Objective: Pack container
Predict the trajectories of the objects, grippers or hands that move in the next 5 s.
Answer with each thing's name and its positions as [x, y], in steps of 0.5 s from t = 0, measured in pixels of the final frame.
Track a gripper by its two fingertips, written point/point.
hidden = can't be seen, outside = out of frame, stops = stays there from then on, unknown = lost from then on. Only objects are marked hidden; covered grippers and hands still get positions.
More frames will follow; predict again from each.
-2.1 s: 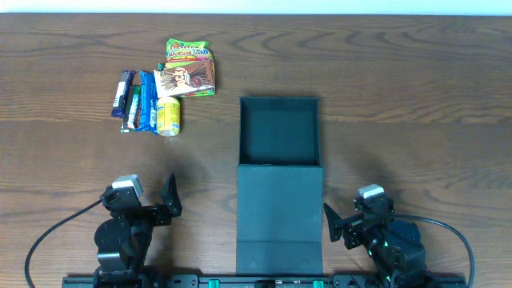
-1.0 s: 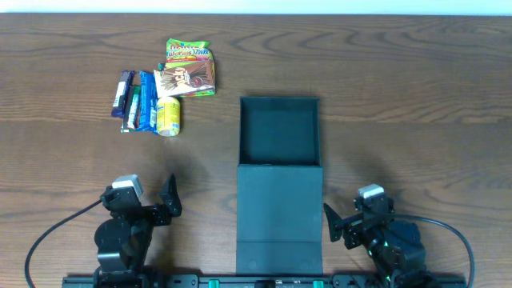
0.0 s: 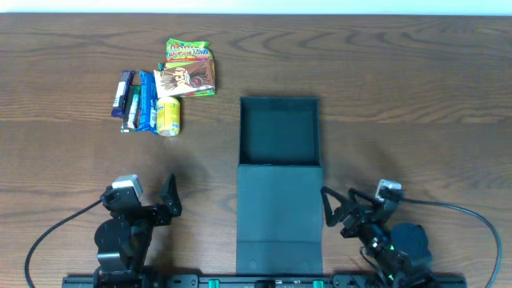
dark green box with hinged lid: [280, 184] [280, 184] [280, 184] [280, 184] [291, 162] [303, 140] [308, 124] stops
robot's right gripper: [324, 191]/[349, 192] [320, 172]/[344, 175] [302, 120]/[336, 118] [311, 123]/[327, 121] [352, 125]/[352, 125] [372, 126]/[372, 126] [371, 106]/[386, 130] [385, 84]/[429, 85] [353, 139]/[389, 116] [367, 162]/[388, 129] [359, 155]/[368, 130]

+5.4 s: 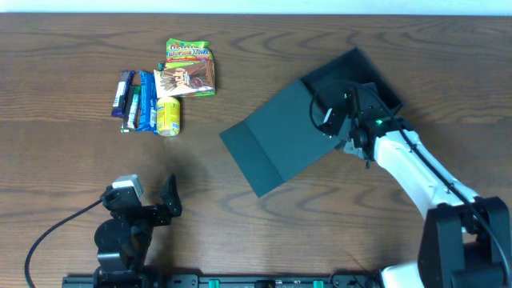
dark green box with hinged lid: [310, 122] [310, 120] [312, 122] [324, 111] [337, 98] [329, 103] [306, 109] [294, 114] [294, 114] [294, 114] [273, 112]
robot's right gripper: [363, 140]/[366, 134] [354, 149]/[370, 118] [346, 153]/[359, 120] [355, 143]/[359, 131] [354, 133]/[354, 132] [298, 131]/[298, 131] [268, 113]/[268, 113] [227, 112]/[264, 109] [321, 114]/[359, 115] [323, 139]/[337, 138] [311, 133]/[311, 133]

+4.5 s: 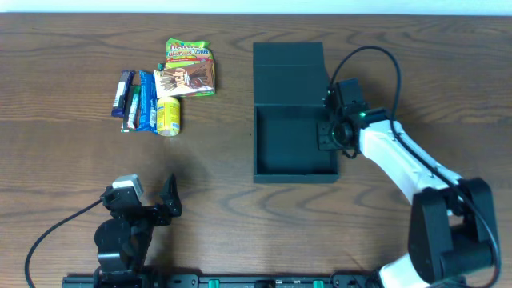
dark green box with hinged lid: [294, 114] [273, 112] [270, 105] [270, 104] [267, 112] [271, 111] stops
robot's left gripper: [136, 180]/[173, 177] [136, 180]/[173, 177] [136, 180]/[173, 177] [136, 180]/[173, 177] [136, 180]/[173, 177] [136, 180]/[173, 177] [136, 180]/[173, 177] [136, 180]/[173, 177] [136, 180]/[173, 177] [135, 161]/[172, 162] [118, 130]/[161, 127]
robot's right gripper: [323, 139]/[337, 138] [311, 133]/[311, 133] [299, 123]/[313, 124] [302, 133]/[313, 132] [311, 139]/[311, 139] [310, 145]/[310, 145] [310, 149]/[310, 149] [293, 155]/[328, 155] [288, 105]/[329, 102] [284, 88]/[326, 80] [329, 54]/[373, 48]

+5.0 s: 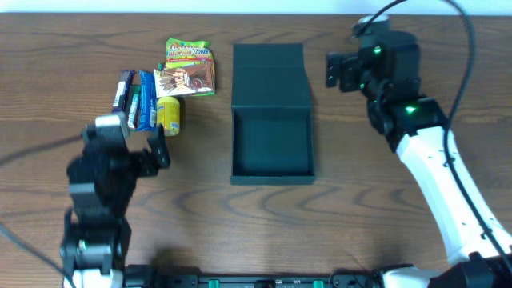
yellow candy bottle: [168, 116] [168, 116] [168, 116] [170, 123] [172, 130] [173, 137] [174, 145] stops
brown Pocky box: [185, 79] [185, 79] [185, 79] [186, 88] [187, 96] [188, 97] [189, 98] [190, 98] [191, 98] [191, 101] [191, 103]
robot's left gripper: [118, 130]/[161, 127] [122, 106]/[163, 106] [129, 98]/[166, 96] [128, 97]/[163, 94] [132, 103]/[164, 101] [137, 108]/[166, 105] [145, 108]/[167, 106] [147, 102]/[163, 100] [145, 96]/[162, 93] [147, 104]/[161, 102] [147, 103]/[160, 101]
robot's right gripper: [329, 54]/[373, 48] [367, 40]/[413, 37] [366, 39]/[410, 38] [364, 50]/[407, 50] stops

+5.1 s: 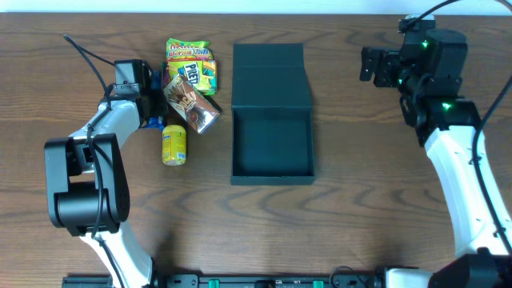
bright blue snack packet: [155, 98] [157, 83] [186, 78] [247, 123] [252, 145] [251, 145] [252, 145] [252, 145] [252, 145] [252, 145] [246, 145]
brown Pocky box: [191, 103] [189, 107] [186, 114] stops
robot's left gripper: [147, 103]/[160, 100] [139, 89]/[154, 86] [192, 81]/[208, 81] [250, 126]/[266, 124] [243, 146]/[258, 145] [238, 143]/[266, 142] [224, 123]/[235, 121] [218, 129]/[219, 129] [227, 136]/[227, 136] stops
robot's right gripper: [364, 50]/[406, 50] [364, 49]/[407, 50] [367, 50]/[411, 52] [366, 52]/[410, 51] [358, 70]/[400, 68] [358, 72]/[399, 71] [369, 72]/[369, 72] [298, 114]/[298, 114] [268, 149]/[268, 149] [266, 159]/[266, 159] [255, 161]/[255, 161]

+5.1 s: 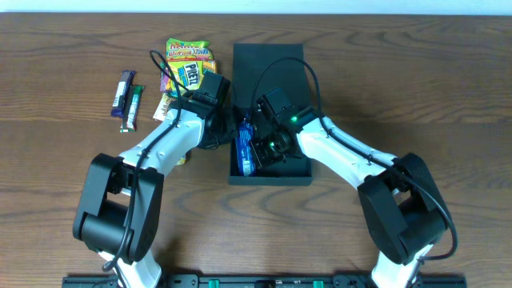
robot's left gripper: [229, 135]/[229, 135] [228, 136]/[228, 136] [221, 144]/[221, 144] [229, 152]/[229, 151] [229, 150]/[229, 150] [210, 104]/[211, 104] [181, 59]/[188, 57] [181, 21]/[182, 21] [182, 24]/[184, 24] [184, 37]/[185, 37] [187, 56]/[187, 56]
robot's right gripper: [254, 161]/[254, 161] [249, 158]/[249, 158] [255, 160]/[255, 160] [252, 157]/[252, 157] [249, 157]/[249, 157] [269, 116]/[269, 116] [333, 84]/[333, 84] [334, 77]/[334, 77] [335, 79]/[335, 79] stops

